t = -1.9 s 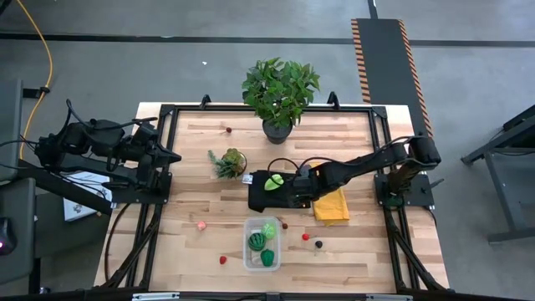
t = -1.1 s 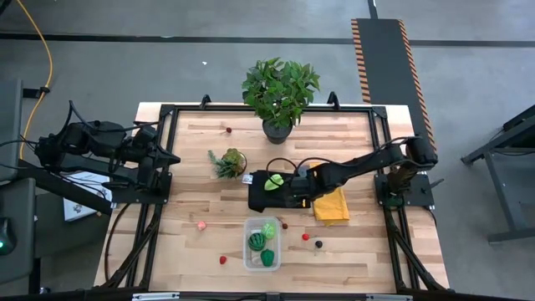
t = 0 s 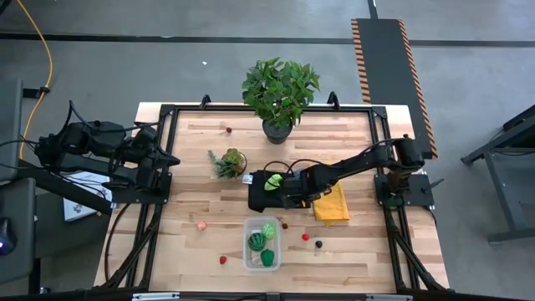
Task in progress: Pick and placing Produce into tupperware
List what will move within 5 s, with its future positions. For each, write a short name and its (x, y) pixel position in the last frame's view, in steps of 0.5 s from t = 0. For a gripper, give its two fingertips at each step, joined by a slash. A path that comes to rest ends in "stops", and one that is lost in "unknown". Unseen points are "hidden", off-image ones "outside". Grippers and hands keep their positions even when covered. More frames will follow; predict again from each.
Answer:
robot's left gripper: (181, 162)/(181, 162) (181, 163)/(181, 163) (180, 163)/(180, 163) (180, 163)/(180, 163) (180, 163)/(180, 163) (180, 161)/(180, 161) (180, 161)/(180, 161) (180, 161)/(180, 161) (180, 162)/(180, 162) (178, 170)/(178, 170) (176, 174)/(176, 174)
robot's right gripper: (297, 202)/(305, 199) (298, 202)/(305, 199) (300, 201)/(302, 200) (294, 196)/(296, 196) (289, 188)/(291, 187) (281, 197)/(282, 196) (273, 216)/(273, 215) (273, 227)/(272, 225) (269, 233)/(269, 231) (265, 239)/(265, 236) (263, 240)/(263, 238)

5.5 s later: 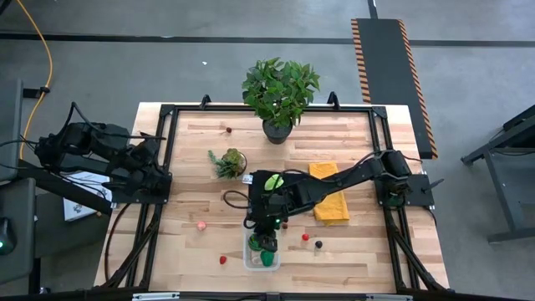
robot's left gripper: (172, 182)/(172, 182) (171, 183)/(171, 183) (177, 176)/(176, 182) (188, 179)/(187, 185) (206, 178)/(205, 185) (235, 176)/(235, 187) (251, 175)/(253, 186) (261, 164)/(264, 174) (264, 167)/(268, 180) (267, 171)/(272, 184) (272, 169)/(278, 184)
robot's right gripper: (255, 240)/(255, 233) (250, 210)/(252, 202) (277, 182)/(280, 174) (298, 168)/(302, 161) (324, 164)/(329, 158) (326, 186)/(329, 182) (327, 190)/(328, 186) (330, 189)/(331, 185) stops

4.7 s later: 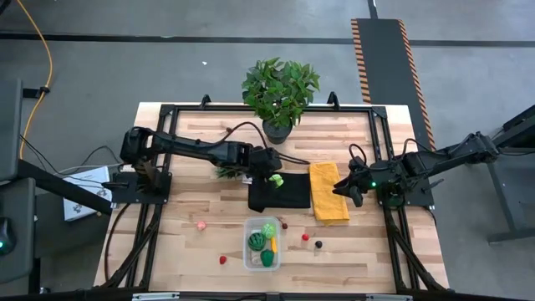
light green toy lettuce: (273, 182) (273, 182) (273, 182) (273, 182) (273, 182) (274, 181) (274, 180) (276, 180) (280, 179) (287, 173) (284, 176)
robot's left gripper: (272, 171)/(277, 185) (271, 171)/(277, 185) (270, 169)/(276, 184) (268, 174)/(274, 188) (271, 177)/(277, 191) (271, 178)/(277, 190) (272, 178)/(276, 187) (272, 180)/(276, 189) (276, 180)/(279, 189) (282, 173)/(285, 183) (278, 177)/(279, 187)

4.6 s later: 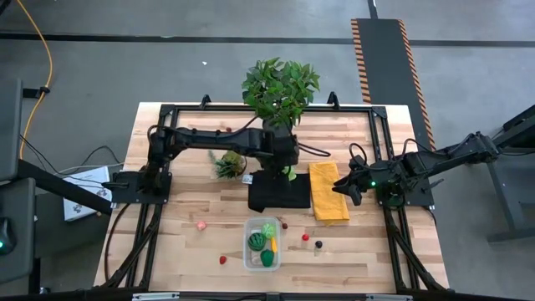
light green toy lettuce: (288, 172) (283, 177) (274, 187) (266, 202) (263, 209) (259, 217) (248, 203) (229, 220) (215, 213) (229, 217) (244, 221)
robot's left gripper: (283, 173)/(285, 182) (277, 178)/(279, 188) (266, 186)/(265, 197) (257, 202)/(255, 213) (254, 210)/(253, 222) (250, 215)/(249, 227) (242, 203)/(241, 216) (224, 214)/(222, 228) (210, 209)/(210, 222) (224, 216)/(227, 227) (242, 219)/(247, 228)
robot's right gripper: (332, 189)/(333, 185) (332, 190)/(334, 185) (332, 190)/(334, 185) (332, 189)/(333, 185) (331, 189)/(333, 184) (331, 189)/(333, 185) (331, 189)/(332, 185) (329, 184)/(330, 181) (326, 176)/(328, 174) (326, 178)/(328, 175) (327, 182)/(328, 178)

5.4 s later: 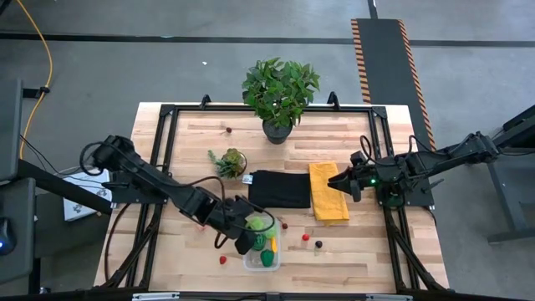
light green toy lettuce: (255, 224) (262, 228) (265, 231) (263, 237) (262, 240) (262, 241) (264, 241) (265, 242) (266, 243) stops
robot's left gripper: (251, 226)/(257, 236) (260, 232)/(266, 241) (259, 235)/(265, 244) (260, 239)/(263, 250) (259, 238)/(258, 251) (260, 235)/(257, 249) (263, 236)/(260, 250) (264, 236)/(261, 249) (264, 235)/(261, 249) (264, 234)/(262, 248) (275, 234)/(274, 242)

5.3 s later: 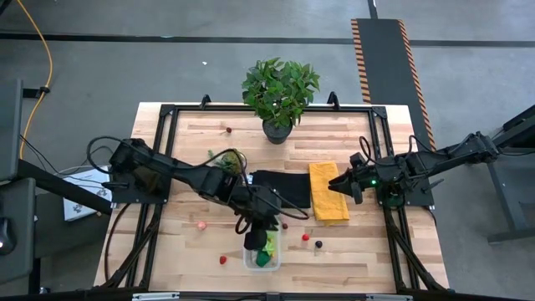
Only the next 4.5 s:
robot's left gripper: (278, 225)/(277, 229) (267, 209)/(267, 210) (228, 164)/(228, 164) (186, 135)/(186, 136) (186, 145)/(186, 145) (186, 141)/(186, 141) (203, 141)/(203, 141) (211, 126)/(211, 126) (211, 110)/(211, 110) (214, 109)/(217, 111)
robot's right gripper: (328, 188)/(328, 184) (328, 189)/(328, 185) (328, 188)/(328, 184) (326, 174)/(327, 171) (327, 164)/(329, 162) (327, 160)/(329, 158) (326, 155)/(328, 153) stops

